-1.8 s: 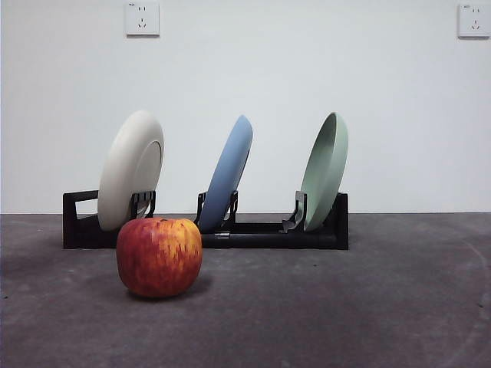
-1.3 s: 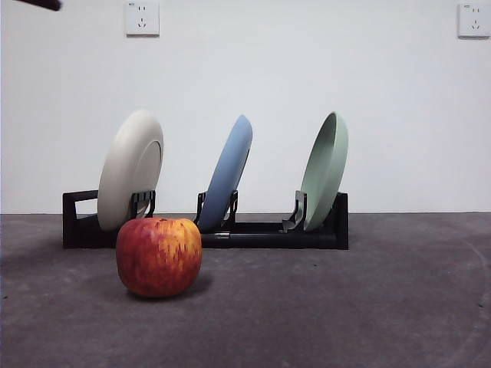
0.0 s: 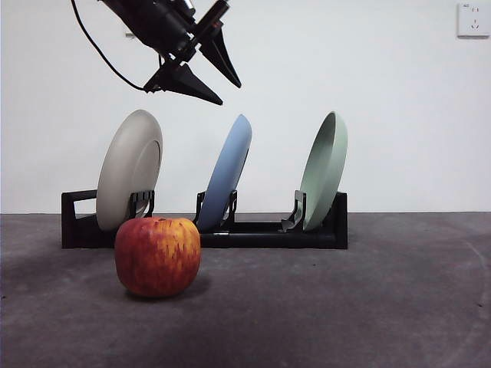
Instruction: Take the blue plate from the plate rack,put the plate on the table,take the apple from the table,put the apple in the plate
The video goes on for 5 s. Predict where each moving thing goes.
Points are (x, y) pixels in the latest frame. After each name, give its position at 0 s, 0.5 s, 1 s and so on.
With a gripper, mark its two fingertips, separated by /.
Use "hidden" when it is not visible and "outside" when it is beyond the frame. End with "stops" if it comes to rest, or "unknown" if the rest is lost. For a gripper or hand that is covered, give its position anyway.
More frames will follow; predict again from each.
blue plate: (226, 174) (226, 174) (227, 174) (229, 163) (233, 112) (261, 66) (313, 110) (355, 204) (385, 249) (382, 265) (379, 266)
left gripper: (222, 103)/(240, 87) (231, 132)/(256, 113) (246, 127)/(250, 123) (248, 115)/(252, 112) (270, 54)/(275, 51) (286, 14)/(290, 10) outside (419, 207)/(427, 191) (437, 272)/(445, 255) (435, 290)/(465, 272) (435, 299)/(489, 268)

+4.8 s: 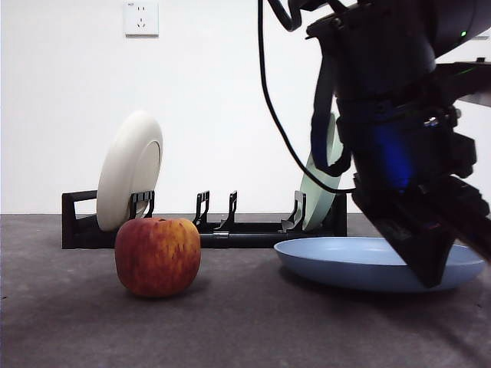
red apple: (159, 257) (159, 257) (159, 257) (159, 257) (159, 257) (159, 257) (159, 257) (159, 257) (165, 250) (237, 94) (347, 102)
left gripper: (431, 287)/(489, 268) (440, 313)/(489, 268) outside outside outside outside outside outside outside outside outside
right gripper: outside outside outside outside (307, 0)/(373, 65) (185, 38)/(278, 98) (119, 134)/(219, 161) (113, 248)/(214, 243) (133, 270)/(213, 259) (216, 110)/(281, 110) (329, 122)/(392, 117)

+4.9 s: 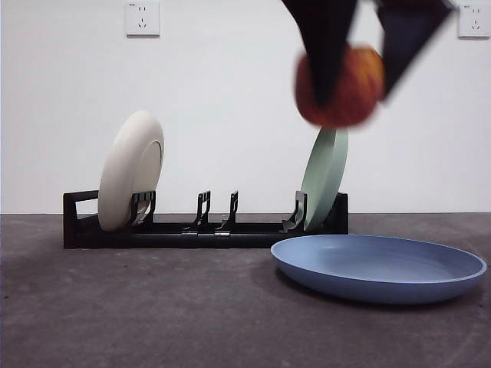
red apple: (340, 86) (393, 215) (387, 245) stops
right gripper: (323, 107)/(385, 100) (368, 232)/(436, 234) (364, 262)/(430, 261) (358, 196)/(445, 203) (359, 58)/(447, 67) outside outside outside outside outside outside

